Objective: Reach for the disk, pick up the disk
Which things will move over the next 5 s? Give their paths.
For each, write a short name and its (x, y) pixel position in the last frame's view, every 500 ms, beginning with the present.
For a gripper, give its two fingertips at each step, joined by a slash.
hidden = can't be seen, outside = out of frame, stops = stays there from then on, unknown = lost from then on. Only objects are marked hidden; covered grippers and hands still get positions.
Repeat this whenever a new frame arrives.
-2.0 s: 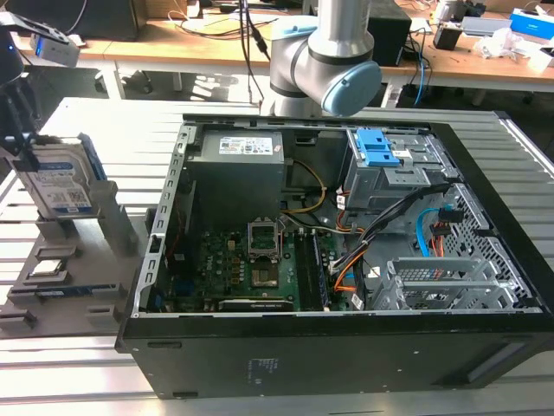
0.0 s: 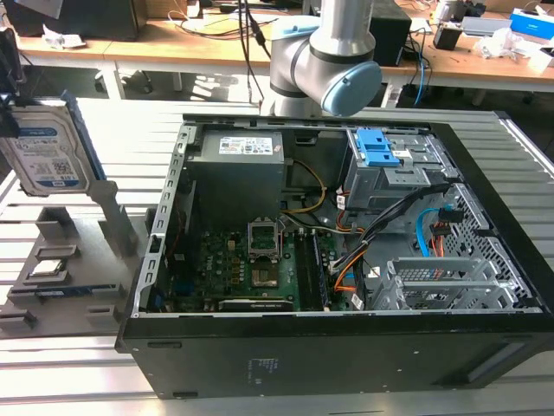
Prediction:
hard disk in blue caddy: (50, 147) (47, 140) (45, 132) (42, 124) (39, 117) (36, 110) (33, 102) (30, 95) (27, 88) (24, 82) (21, 73)
gripper: (15, 122)/(6, 135) (9, 113)/outside (5, 106)/outside (0, 97)/outside outside outside outside outside outside outside outside

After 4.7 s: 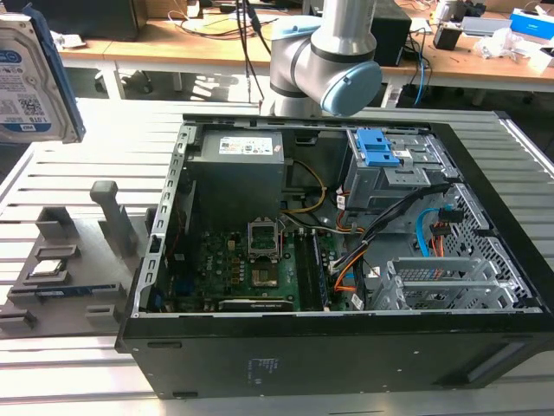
hard disk in blue caddy: (23, 79) (20, 70) (16, 62) (13, 55) (11, 50) (9, 44) (7, 39) (5, 33) (3, 26) (1, 19) (0, 13)

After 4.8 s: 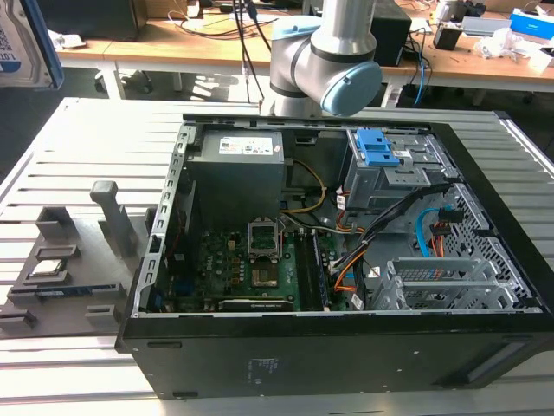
hard disk in blue caddy: (0, 15) (0, 11) (0, 7) (0, 4) stops

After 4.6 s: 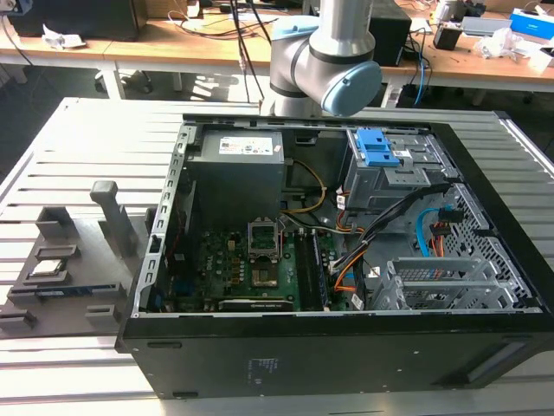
hard disk in blue caddy: (0, 0) (0, 0) (0, 0) (0, 0) (0, 0) (0, 0) (29, 0) (61, 0) (89, 0) (104, 0) (116, 0)

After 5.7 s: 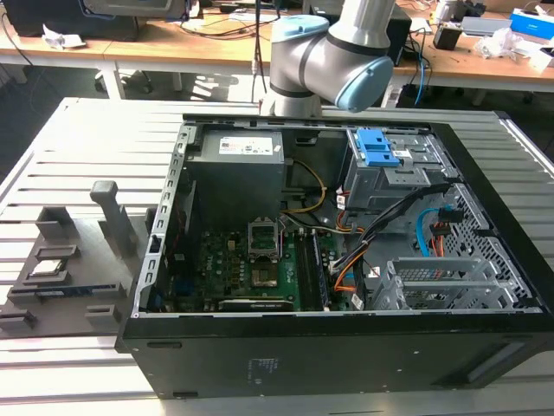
hard disk in blue caddy: (126, 0) (134, 0) (152, 0) (171, 0) (190, 0) (207, 0) (225, 0) (242, 0) (258, 0) (274, 7) (289, 15)

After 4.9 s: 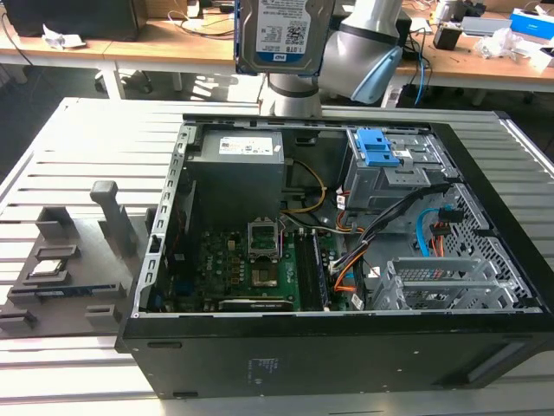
hard disk in blue caddy: (286, 13) (301, 22) (318, 32) (336, 41) (354, 51) (362, 56) (367, 59) (368, 63) (368, 69) (368, 80) (370, 89)
gripper: outside outside outside/(299, 3) (317, 8)/(321, 19) (331, 18)/(336, 29) (342, 26)/(347, 38) (343, 26)/(348, 38) (344, 30)/(348, 42) (343, 39)/(347, 51) (344, 49)/(348, 62) (346, 61)/(350, 75)

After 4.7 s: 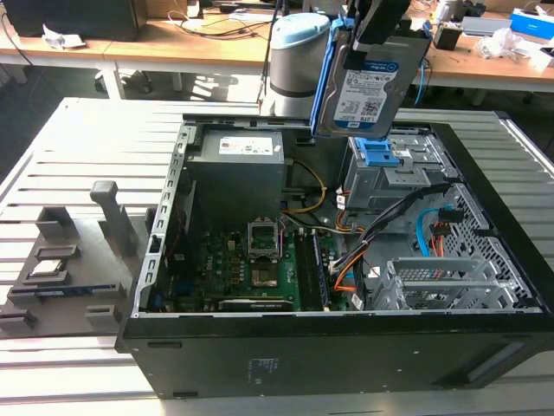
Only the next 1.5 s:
hard disk in blue caddy: (368, 84) (371, 92) (373, 101) (376, 109)
gripper: (345, 52)/(348, 65) (347, 68)/(351, 82) (349, 76)/(353, 91) (350, 80)/(354, 95)

